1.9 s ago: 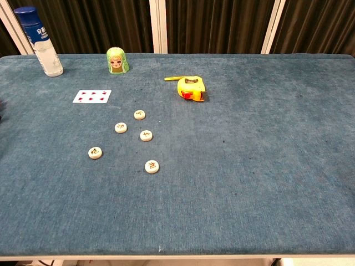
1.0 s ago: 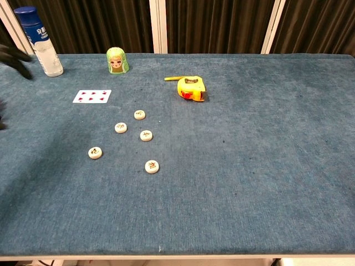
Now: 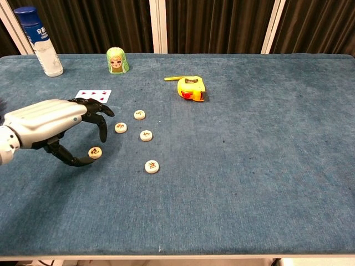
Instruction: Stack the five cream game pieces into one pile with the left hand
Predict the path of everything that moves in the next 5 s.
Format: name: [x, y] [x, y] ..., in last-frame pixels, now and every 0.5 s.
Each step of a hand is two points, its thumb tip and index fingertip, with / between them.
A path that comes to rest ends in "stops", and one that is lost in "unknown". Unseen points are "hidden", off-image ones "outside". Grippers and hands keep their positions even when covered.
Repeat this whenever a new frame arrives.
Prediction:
cream game piece with black character: [95, 153] [95, 153] [94, 152] [109, 124] [122, 119] [121, 122] stops
white robot hand with black fingers: [92, 160]/[103, 140] [92, 160]/[101, 144] [92, 159]/[98, 146] [107, 131]/[112, 117] [121, 125]/[125, 113] [120, 128]/[124, 117] [118, 129]/[123, 118] [128, 127]/[137, 112] [148, 134]/[159, 118] [145, 140]/[154, 126] [144, 141]/[149, 130]

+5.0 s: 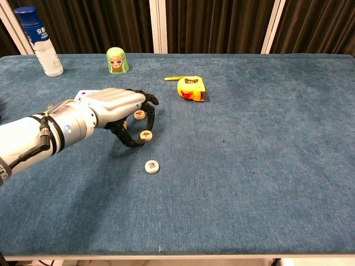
cream game piece with dark character: [146, 136] [144, 119] [127, 119] [121, 120] stops
cream game piece with dark character: [140, 115] [140, 115] [140, 115] [140, 115] [140, 115] [140, 115] [140, 115] [140, 115] [140, 115] [141, 110] [124, 109]
white robot hand with black fingers: [144, 141]/[149, 130] [141, 125]/[145, 112] [126, 124]/[128, 113] [120, 125]/[122, 114] [118, 125]/[121, 115] [118, 123]/[122, 112] [141, 110]/[144, 99] [139, 116]/[140, 105] [140, 119]/[141, 109] [142, 115]/[143, 104] [125, 115]/[128, 103]

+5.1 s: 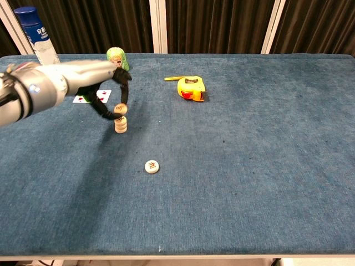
cream game piece with dark character: [120, 109] [120, 115] [118, 117] [120, 117] [118, 118] [118, 118] hidden hidden hidden [118, 118] [118, 118]
cream game piece with red character: [152, 167] [152, 167] [152, 167] [152, 167] [152, 167] [152, 167] [152, 167] [152, 167] [150, 168] [139, 122] [119, 109]
white robot hand with black fingers: [121, 116]/[124, 103] [121, 120]/[123, 109] [119, 122]/[120, 111] [121, 123]/[122, 111] [119, 124]/[124, 110] [135, 141]/[148, 120] [141, 166]/[155, 144] [145, 176]/[157, 157] [147, 175]/[154, 161] [136, 129]/[141, 115] [119, 115]/[121, 104]

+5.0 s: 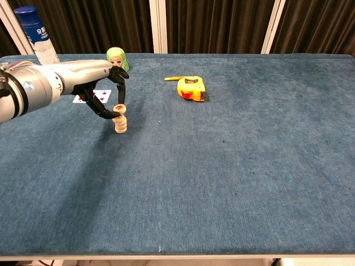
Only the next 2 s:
white robot hand with black fingers: [119, 115]/[121, 104] [115, 117]/[118, 107] [115, 116]/[119, 106] [107, 111]/[112, 97] [82, 95]/[93, 66]

